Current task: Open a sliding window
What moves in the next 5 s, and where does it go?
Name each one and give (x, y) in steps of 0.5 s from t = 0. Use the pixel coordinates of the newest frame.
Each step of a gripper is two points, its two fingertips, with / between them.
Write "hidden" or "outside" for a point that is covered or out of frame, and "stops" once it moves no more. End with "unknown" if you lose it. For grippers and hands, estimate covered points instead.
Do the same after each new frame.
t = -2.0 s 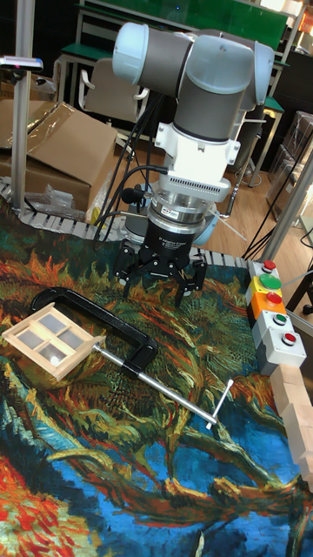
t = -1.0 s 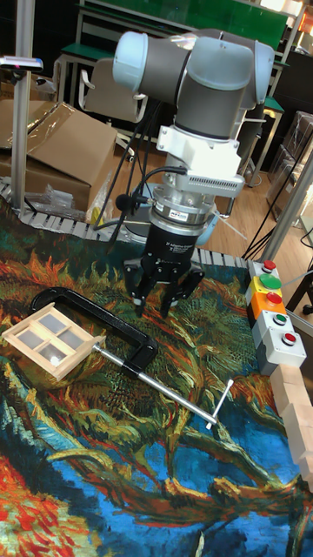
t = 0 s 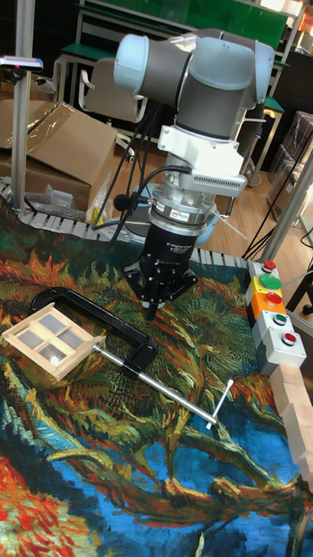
black two-finger gripper: (148, 320)/(152, 320) (143, 315)/(147, 315) (137, 313)/(141, 314) (107, 304)/(110, 305) (90, 304)/(93, 304) (83, 313)/(87, 314) (79, 325)/(82, 325) (75, 332)/(79, 332) (71, 339)/(74, 339) (64, 326)/(67, 326) (58, 324)/(61, 324)

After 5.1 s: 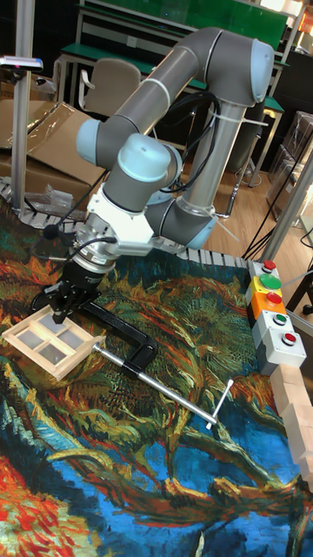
black two-finger gripper: (57, 323)/(60, 323) (59, 325)/(62, 325) (61, 327)/(64, 327) (59, 327)/(62, 326) (57, 326)/(60, 325) (56, 326)/(58, 325) (54, 326)/(57, 325) (55, 324)/(58, 323) (55, 325)/(58, 325) (54, 328)/(57, 327) (55, 329)/(57, 328)

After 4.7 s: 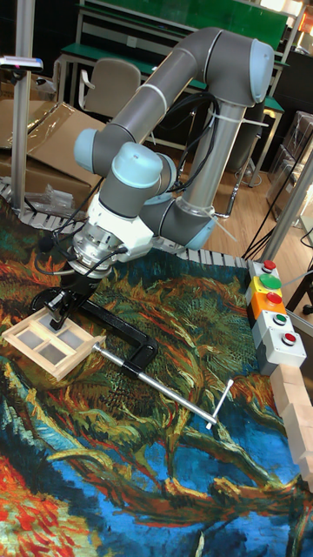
wood-framed sliding window pane: (52, 323) (53, 324) (54, 325) (60, 329) (63, 332) (65, 333) stops
black two-finger gripper: (54, 328)/(57, 327) (55, 330)/(58, 329) (56, 331)/(59, 330) (62, 335)/(65, 334) (67, 336)/(70, 335) (71, 334)/(74, 333) (75, 331)/(78, 330) (82, 331)/(85, 331) (93, 336)/(96, 335) (107, 343)/(110, 343) (121, 350)/(124, 350)

